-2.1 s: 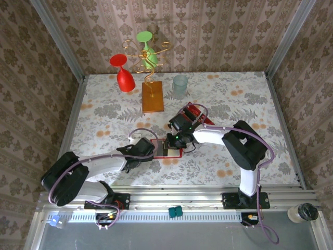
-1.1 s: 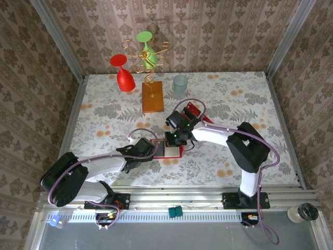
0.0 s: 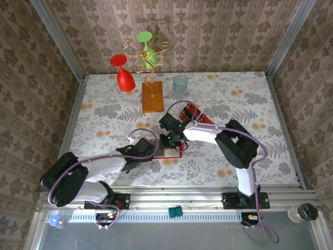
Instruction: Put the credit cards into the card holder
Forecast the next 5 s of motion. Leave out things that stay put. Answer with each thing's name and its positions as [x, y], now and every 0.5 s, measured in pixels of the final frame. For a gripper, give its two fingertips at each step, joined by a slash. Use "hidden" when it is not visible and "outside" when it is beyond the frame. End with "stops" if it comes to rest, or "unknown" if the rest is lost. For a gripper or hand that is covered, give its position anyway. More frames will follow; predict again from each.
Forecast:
robot's left gripper: [129, 152]/[147, 151] [126, 151]/[144, 149] [123, 152]/[141, 149] [130, 146]/[149, 144] [143, 145]/[161, 146] [146, 145]/[164, 145] [146, 147]/[164, 148] [148, 149]/[165, 150] stops
robot's right gripper: [163, 147]/[163, 147] [163, 147]/[163, 147] [162, 146]/[163, 146] [167, 138]/[169, 137] [175, 138]/[177, 138] [175, 143]/[176, 143] [172, 144]/[173, 144] [169, 144]/[171, 144] [168, 144]/[169, 144] [166, 137]/[173, 138] [167, 140]/[174, 141]

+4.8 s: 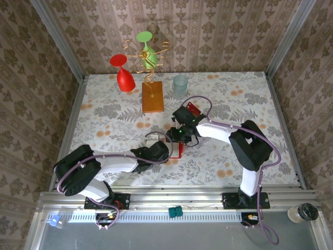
robot's left gripper: [148, 151]/[164, 151] [147, 150]/[164, 151] [135, 147]/[152, 146] [128, 148]/[146, 146] [127, 149]/[145, 146] [127, 149]/[145, 147] [128, 150]/[146, 148] [131, 151]/[149, 149] [142, 145]/[160, 145] [146, 146]/[164, 147] [148, 147]/[165, 148]
robot's right gripper: [168, 140]/[176, 140] [164, 141]/[171, 142] [155, 142]/[163, 142] [151, 142]/[157, 143] [145, 140]/[151, 141] [142, 136]/[148, 138] [166, 141]/[169, 142] [167, 139]/[170, 139] [173, 141]/[177, 141] [172, 142]/[175, 142] [170, 142]/[173, 142]

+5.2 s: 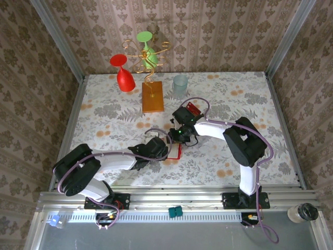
robot's left gripper: [148, 148]/[164, 149] [148, 148]/[163, 149] [148, 148]/[163, 149] [148, 148]/[163, 149] [140, 144]/[156, 144] [133, 145]/[149, 144] [132, 146]/[148, 145] [131, 149]/[147, 148] [132, 151]/[149, 150] [136, 148]/[152, 148] [136, 148]/[152, 149]
robot's right gripper: [168, 142]/[173, 142] [167, 140]/[176, 141] [165, 140]/[173, 141] [163, 141]/[171, 142] [156, 141]/[166, 143] [149, 141]/[160, 143] [149, 142]/[160, 144] [154, 142]/[161, 144] [159, 144]/[160, 144] [159, 145]/[161, 145] [163, 136]/[170, 136]

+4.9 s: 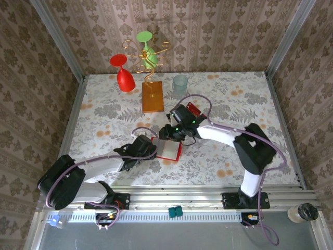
red credit card: hidden [186, 119] [186, 119] hidden [186, 119] [186, 119] [186, 119] [187, 119] [184, 123] [163, 142] [163, 144]
robot's right gripper: [160, 137]/[165, 138] [178, 146]/[189, 146] [182, 145]/[183, 145] [179, 143]/[183, 142] [188, 127]/[196, 125] [200, 125]/[206, 122] [202, 125]/[205, 124] [201, 123]/[201, 123] [183, 121]/[183, 120] [165, 138]/[165, 138] [164, 141]/[164, 141]

